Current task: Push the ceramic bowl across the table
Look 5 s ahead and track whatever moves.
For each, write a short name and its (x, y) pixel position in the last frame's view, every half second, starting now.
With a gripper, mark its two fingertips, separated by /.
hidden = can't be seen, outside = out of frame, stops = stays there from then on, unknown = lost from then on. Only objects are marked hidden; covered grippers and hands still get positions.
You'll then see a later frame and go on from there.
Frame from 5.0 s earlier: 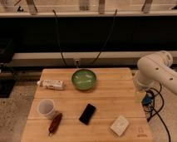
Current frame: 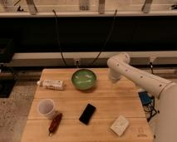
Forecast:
robot gripper: (114, 83)/(112, 79) (112, 84)/(110, 79) (109, 85)/(107, 80) (107, 86)/(105, 81) (105, 87)/(103, 81) (102, 87)/(101, 82) (100, 88)/(98, 83) (98, 89)/(96, 84) (95, 90)/(94, 84) (93, 90)/(91, 85) (90, 91)/(89, 86)

